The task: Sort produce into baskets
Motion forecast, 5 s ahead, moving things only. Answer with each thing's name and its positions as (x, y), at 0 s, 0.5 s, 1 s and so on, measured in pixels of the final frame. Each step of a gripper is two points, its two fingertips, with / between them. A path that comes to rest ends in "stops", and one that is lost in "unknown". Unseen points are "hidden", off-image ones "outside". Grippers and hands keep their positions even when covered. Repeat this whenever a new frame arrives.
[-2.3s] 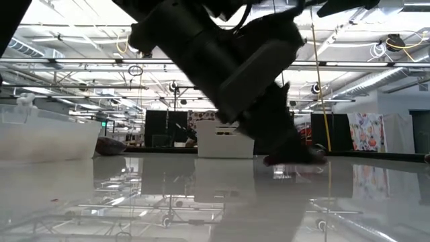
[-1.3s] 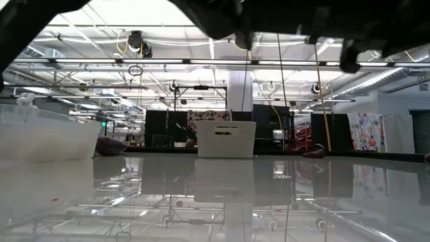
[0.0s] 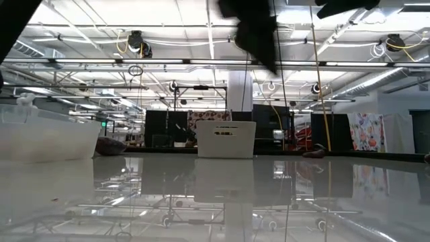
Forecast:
robot's left gripper: (284, 72)/(284, 55) outside outside outside outside outside (81, 41)/(52, 41) outside outside outside (343, 31)/(354, 29)
robot's right gripper: (316, 4)/(318, 17) (314, 14)/(317, 25) (307, 21)/(311, 29) (293, 27)/(299, 32) (293, 27)/(299, 32) (293, 26)/(299, 32) (293, 26)/(300, 32) (312, 36)/(318, 45) (329, 44)/(341, 51) (331, 43)/(343, 51) (331, 68)/(350, 68)

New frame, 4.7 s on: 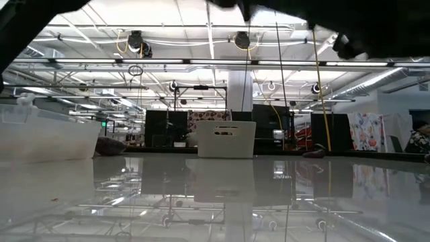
small purple sweet potato: (314, 154) (314, 154) (314, 154) (314, 154) (315, 153) (318, 152) (337, 114) (396, 78) hidden hidden hidden
robot's left gripper: outside (247, 45)/(244, 44) (179, 11)/(178, 1) (171, 16)/(172, 10) (171, 27)/(174, 23) (172, 30)/(175, 27) (172, 33)/(175, 30) (171, 32)/(173, 29) (170, 28)/(173, 24) (171, 28)/(173, 24) (170, 37)/(173, 35)
robot's right gripper: (334, 50)/(349, 56) (327, 83)/(346, 80) (313, 106)/(331, 104) (311, 147)/(327, 142) (313, 158)/(324, 155) (319, 156)/(323, 154) (332, 118)/(335, 118) (395, 79)/(399, 81) outside outside outside

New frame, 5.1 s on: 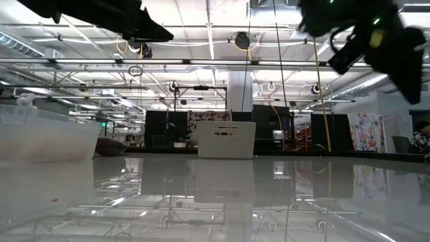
reddish sweet potato: (428, 159) (428, 159) (428, 159) (428, 159) (428, 159) (428, 157) (416, 119) (404, 81) (422, 52) hidden hidden
robot's left gripper: (169, 39)/(173, 37) (168, 44)/(172, 43) (168, 45)/(172, 43) (167, 48)/(171, 47) (167, 49)/(171, 48) (167, 49)/(171, 48) (167, 48)/(171, 47) (167, 48)/(171, 47) (169, 45)/(173, 43) (171, 40)/(174, 38) (166, 49)/(171, 45)
robot's right gripper: (422, 104)/(418, 100) outside outside/(429, 146) outside outside outside (391, 133)/(390, 133) (376, 87)/(377, 89) (415, 53)/(418, 57) outside outside

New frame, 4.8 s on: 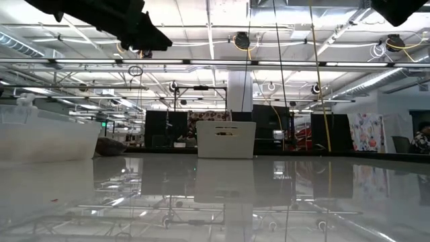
large purple sweet potato: (109, 147) (109, 147) (109, 147) (109, 147) (109, 147) (110, 147) (124, 143) (152, 108) (181, 72) (210, 36) hidden
robot's left gripper: (168, 47)/(172, 43) (156, 67)/(163, 63) (121, 107)/(131, 107) (117, 130)/(130, 130) (109, 145)/(122, 148) (110, 153)/(121, 156) (135, 146)/(142, 148) (186, 127)/(190, 125) (220, 76)/(218, 68) (226, 37)/(221, 27) outside
robot's right gripper: outside (373, 67)/(373, 73) (300, 68)/(302, 71) (282, 69)/(281, 70) (284, 93)/(282, 93) (275, 90)/(274, 91) (269, 89)/(270, 91) (267, 88)/(271, 92) (277, 85)/(279, 89) (297, 85)/(300, 91) (366, 55)/(367, 74)

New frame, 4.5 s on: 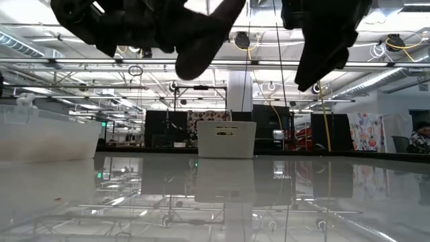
robot's left gripper: (226, 37)/(221, 27) outside outside outside outside outside outside outside (332, 53)/(328, 57) (235, 53)/(228, 43) (180, 23)/(176, 16)
robot's right gripper: (297, 85)/(300, 91) (366, 55)/(367, 74) (415, 28)/(413, 44) (387, 26)/(391, 35) (359, 19)/(364, 27) (346, 28)/(353, 32) (343, 32)/(350, 35) (342, 34)/(350, 36) (336, 26)/(343, 28) (341, 35)/(347, 36) (343, 34)/(344, 35)

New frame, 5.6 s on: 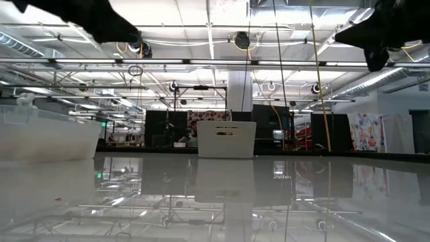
robot's left gripper: (138, 39)/(139, 32) (132, 59)/(132, 50) (133, 70)/(134, 61) (134, 67)/(134, 58) (132, 75)/(132, 66) (117, 90)/(121, 85) (115, 93)/(120, 88) stops
robot's right gripper: (335, 39)/(335, 39) (327, 55)/(327, 55) (326, 75)/(326, 75) (325, 76)/(325, 76) (324, 78)/(324, 78) (326, 84)/(326, 84) (327, 92)/(327, 92) stops

